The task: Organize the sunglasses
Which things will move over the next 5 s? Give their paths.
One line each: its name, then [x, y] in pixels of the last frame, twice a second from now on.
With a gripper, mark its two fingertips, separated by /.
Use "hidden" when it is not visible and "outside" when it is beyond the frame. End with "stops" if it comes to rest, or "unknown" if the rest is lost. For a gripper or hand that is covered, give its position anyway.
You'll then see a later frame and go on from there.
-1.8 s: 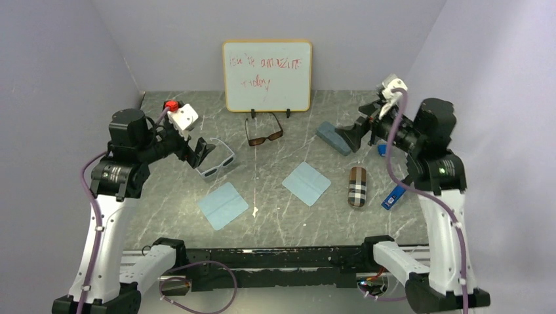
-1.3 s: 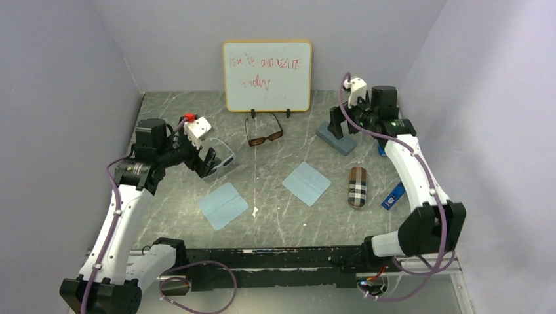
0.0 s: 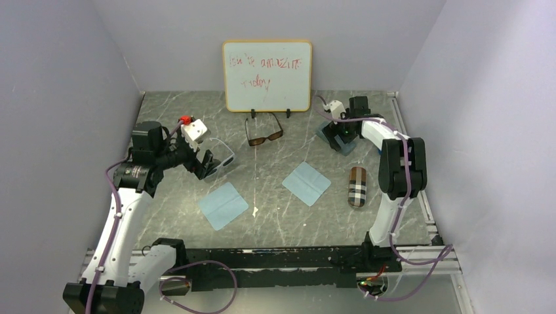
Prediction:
grey glasses case with green lining: [335, 138] [335, 138] [334, 139] [325, 136] [313, 133] [305, 146] [297, 153] [293, 150] [290, 152] stops
robot's left gripper: [203, 141]/[220, 161] [203, 141]/[219, 162] [202, 141]/[218, 162] [202, 139]/[218, 159] [235, 121]/[244, 145] [270, 136]/[270, 164] [276, 137]/[276, 161] [280, 141]/[279, 166] stops
robot's right gripper: [331, 147]/[347, 134] [333, 148]/[347, 138] [333, 148]/[345, 139] [331, 147]/[342, 140] [318, 142]/[325, 123] [315, 167]/[314, 147] [306, 170]/[305, 151] [302, 166]/[302, 148] [298, 167]/[298, 149] stops

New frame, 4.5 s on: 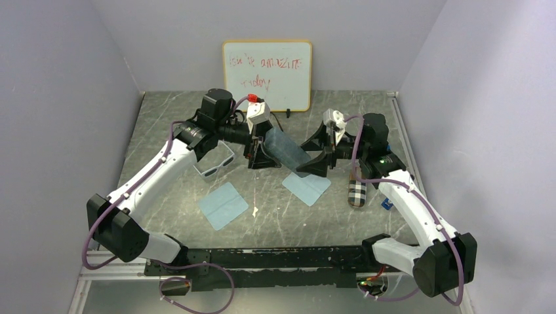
robot's right gripper: [296, 167]/[297, 149] [296, 167]/[296, 149] [296, 167]/[296, 150] [299, 167]/[299, 149] [300, 165]/[303, 143] [297, 164]/[302, 140] [294, 164]/[300, 140] [291, 165]/[298, 141] [291, 162]/[300, 140] [296, 157]/[306, 137] [300, 153]/[311, 134]

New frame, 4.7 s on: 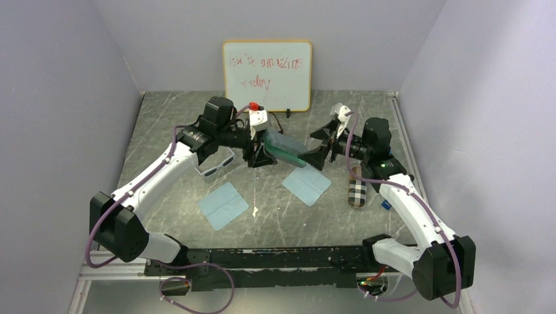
grey glasses case with green lining: [285, 148] [285, 148] [283, 151] [285, 165] [287, 171] [287, 170] [287, 168] [286, 164] [286, 160] stops
robot's left gripper: [276, 146]/[278, 163] [276, 147]/[278, 164] [274, 147]/[276, 164] [280, 167]/[279, 184] [279, 164]/[278, 182] [278, 163]/[278, 180] [278, 162]/[278, 179] [279, 157]/[279, 174] [279, 152]/[279, 170] stops
robot's right gripper: [299, 154]/[310, 134] [300, 154]/[310, 135] [298, 153]/[309, 138] [307, 139]/[322, 126] [300, 172]/[302, 147] [295, 181]/[294, 158] [291, 180]/[290, 162] [292, 174]/[292, 158] [291, 170]/[292, 154] [290, 169]/[292, 154] [291, 165]/[292, 151]

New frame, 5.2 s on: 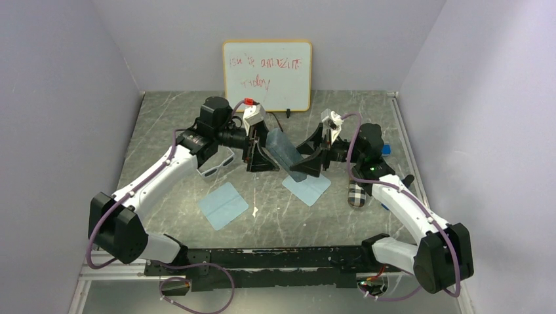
grey glasses case with green lining: [286, 155] [285, 155] [284, 156] [283, 156] [284, 157] [285, 157] [290, 152] [295, 148] [289, 155] [286, 158] [285, 159]
robot's left gripper: [281, 149]/[280, 168] [282, 150]/[281, 168] [282, 150]/[281, 166] [282, 150]/[281, 168] [282, 152]/[281, 165] [282, 152]/[281, 166] [278, 165]/[277, 168] [279, 149]/[279, 167] [281, 152]/[281, 169] stops
robot's right gripper: [291, 166]/[292, 151] [289, 166]/[290, 152] [286, 168]/[288, 153] [287, 166]/[289, 152] [287, 166]/[289, 152] [292, 164]/[292, 152] [299, 157]/[298, 148] [299, 158]/[300, 145] [291, 165]/[292, 152] stops

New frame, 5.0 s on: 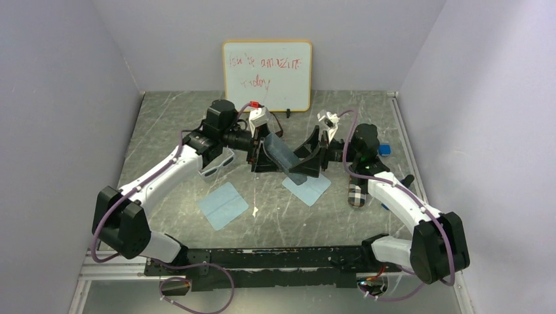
grey glasses case with green lining: [285, 159] [285, 159] [286, 158] [286, 160] [287, 162] [287, 161] [287, 160] [288, 159] [288, 157] [291, 155] [302, 142]
robot's left gripper: [283, 152]/[283, 169] [283, 156]/[283, 169] [281, 154]/[283, 167] [281, 156]/[283, 170] [282, 158]/[282, 173] [279, 159]/[279, 174] [278, 163]/[277, 178] [280, 161]/[279, 176] [280, 159]/[280, 174] [276, 150]/[279, 169] [262, 137]/[270, 157]
robot's right gripper: [289, 168]/[289, 156] [288, 170]/[288, 158] [285, 167]/[289, 152] [288, 169]/[290, 153] [293, 167]/[292, 155] [297, 162]/[296, 151] [299, 157]/[301, 146] [293, 161]/[294, 153] [294, 156]/[294, 153] [297, 153]/[298, 150] [309, 138]/[310, 135]

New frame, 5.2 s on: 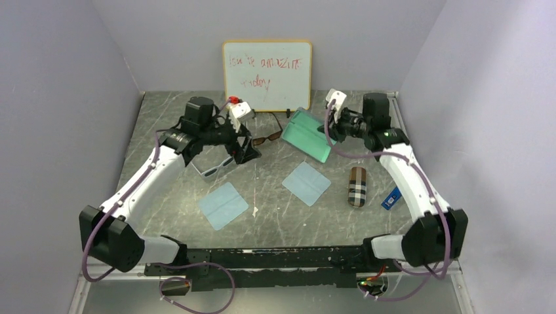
grey glasses case with green lining: [308, 135] [323, 136] [324, 138] [327, 133] [327, 132] [327, 132] [328, 133] [328, 138] stops
robot's left gripper: [250, 135]/[261, 154] [224, 148]/[237, 167] [216, 147]/[230, 166] stops
robot's right gripper: [318, 129]/[320, 125] [328, 128]/[329, 126] [328, 132]/[329, 129] [331, 133]/[335, 122] [332, 138]/[339, 122] [330, 121]/[336, 109] [316, 139]/[320, 134] [318, 141]/[318, 140] [322, 152]/[322, 151] [323, 155]/[326, 149] [326, 149]/[331, 138]

